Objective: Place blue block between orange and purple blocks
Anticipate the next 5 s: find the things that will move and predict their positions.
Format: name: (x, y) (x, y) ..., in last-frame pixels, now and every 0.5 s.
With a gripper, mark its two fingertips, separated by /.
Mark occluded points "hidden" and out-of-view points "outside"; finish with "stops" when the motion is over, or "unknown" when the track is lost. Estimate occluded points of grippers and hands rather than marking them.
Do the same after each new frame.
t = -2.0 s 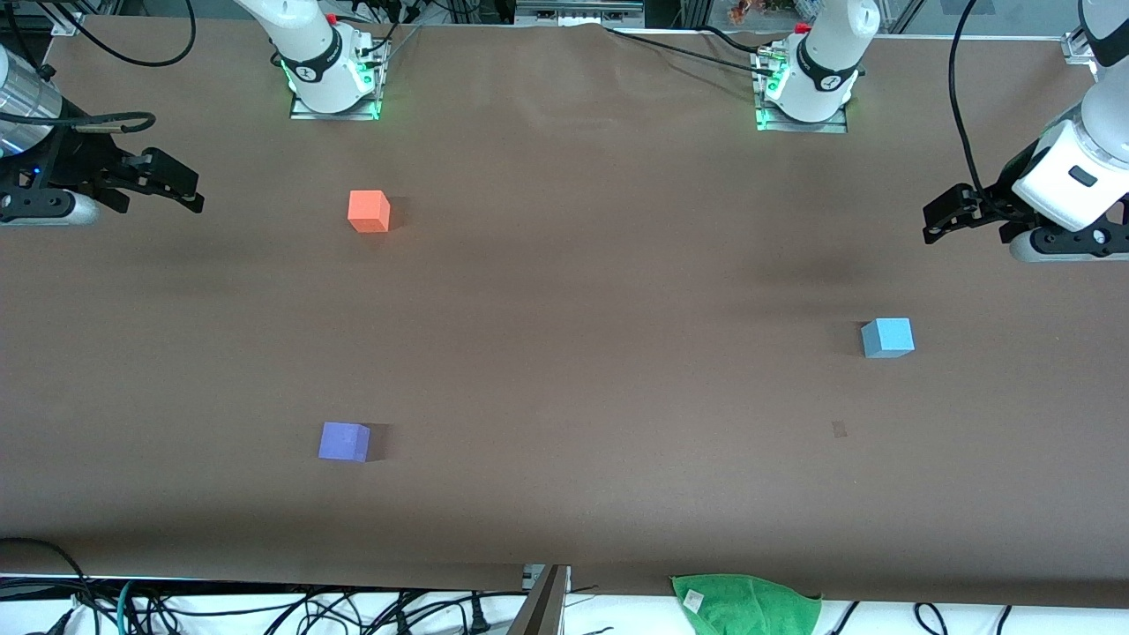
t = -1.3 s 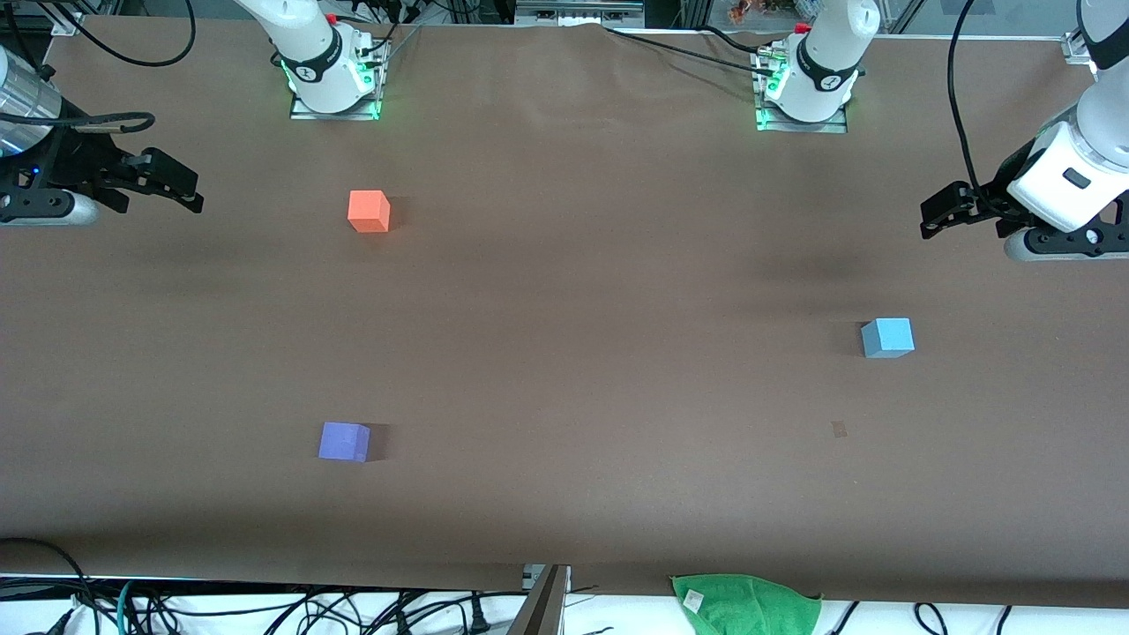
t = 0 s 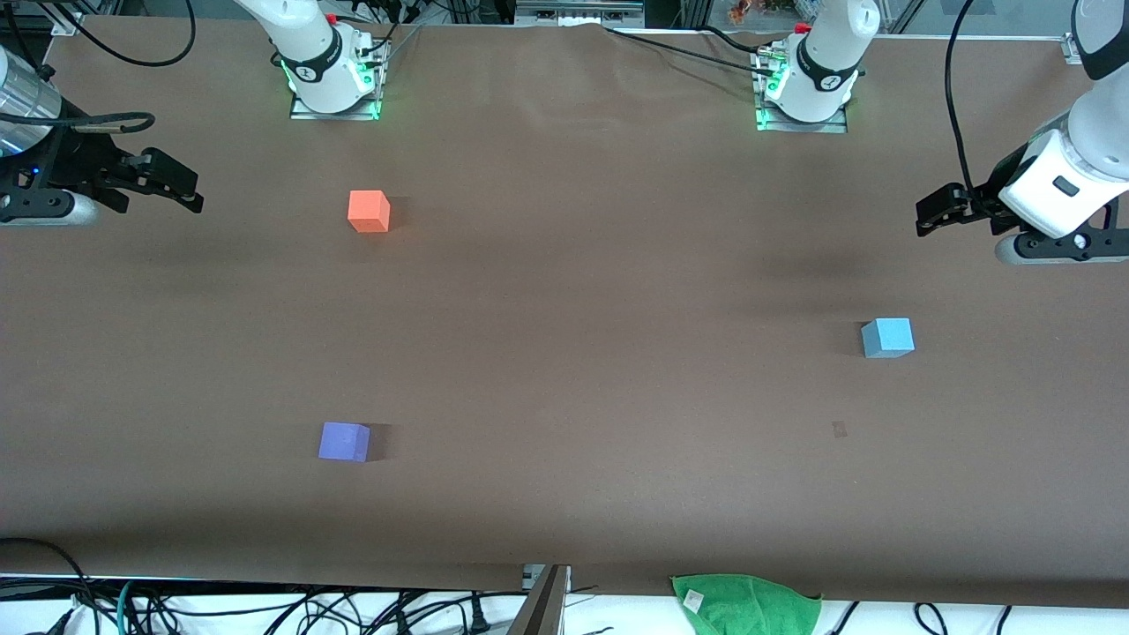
light blue block: (887, 337) (887, 337) (887, 337) (887, 337) (887, 337) (887, 337) (887, 337) (889, 337) (891, 338) (803, 326) hidden
robot's left gripper: (921, 229)/(989, 227) (919, 228)/(988, 226) (938, 243)/(1002, 237) (918, 326)/(972, 319) (879, 347)/(928, 345) (874, 342)/(923, 344) (862, 337)/(904, 339) (872, 344)/(902, 346) (873, 337)/(906, 338) (789, 321)/(823, 322) (655, 307)/(687, 307)
robot's right gripper: (129, 206)/(197, 206) (129, 206)/(197, 206) (129, 207)/(197, 206) (129, 207)/(196, 207) (128, 207)/(196, 207) (128, 207)/(195, 207) (127, 207)/(195, 207) (125, 207)/(192, 207) (123, 207)/(191, 207) (122, 207)/(190, 208) (117, 224)/(183, 227)

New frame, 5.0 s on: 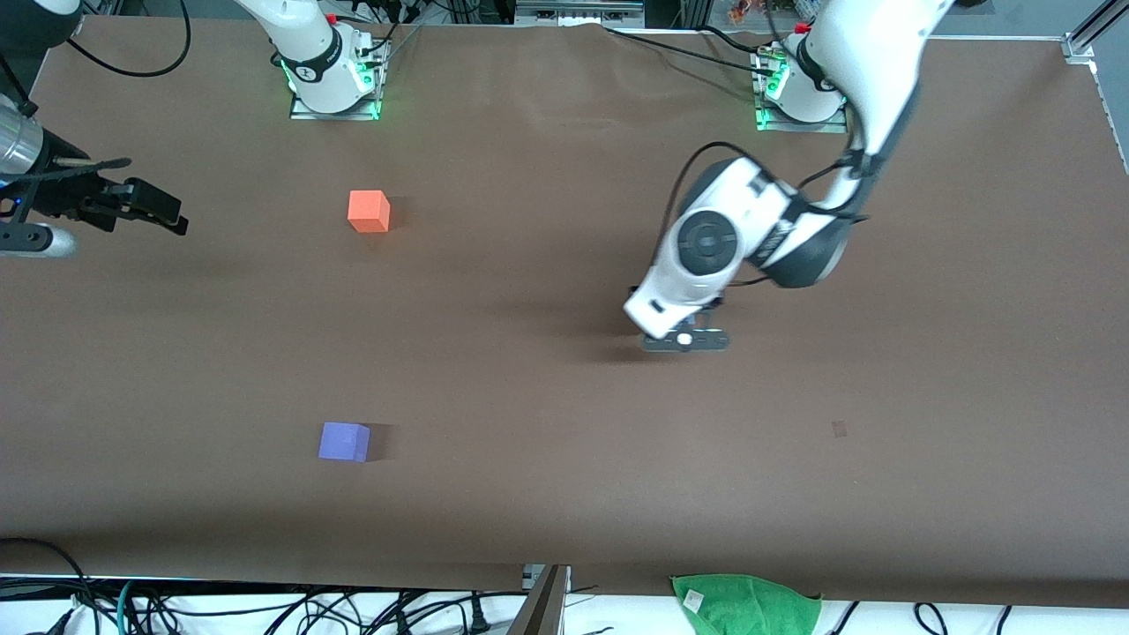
light blue block: hidden hidden hidden hidden (593, 319) (593, 319) (593, 319) (593, 319) (593, 319) (552, 327) (424, 336)
robot's left gripper: (654, 307)/(686, 307) (572, 318)/(601, 317) (573, 321)/(608, 321) (583, 313)/(632, 311) (714, 295)/(777, 288) (882, 284)/(955, 277) (938, 278)/(1006, 278) (926, 252)/(993, 252) stops
robot's right gripper: (117, 224)/(183, 227) (121, 240)/(184, 245) (142, 256)/(202, 261) (153, 264)/(212, 268) (227, 274)/(284, 278) (414, 290)/(465, 306) (534, 307)/(579, 323) (566, 313)/(610, 328) (570, 316)/(612, 327) (549, 343)/(577, 347) (412, 358)/(443, 358)

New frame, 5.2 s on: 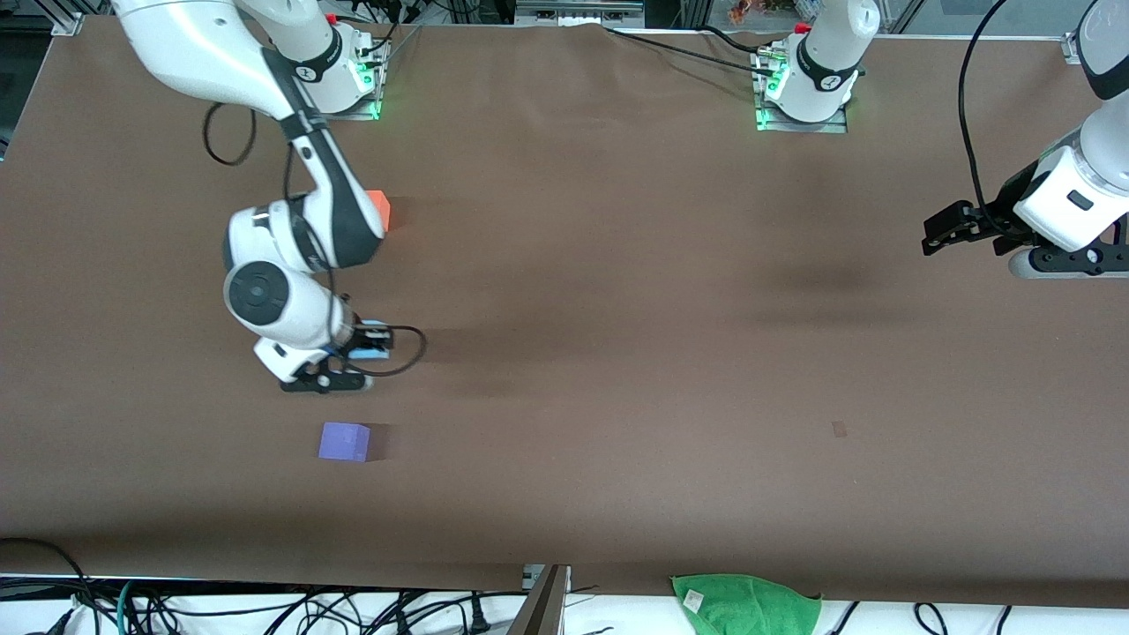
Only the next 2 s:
light blue block: (367, 340) (367, 321) (362, 319) stops
robot's right gripper: (350, 346)/(381, 346) (355, 322)/(383, 322) (346, 324)/(374, 325) (334, 327)/(376, 328) (301, 312)/(353, 312)

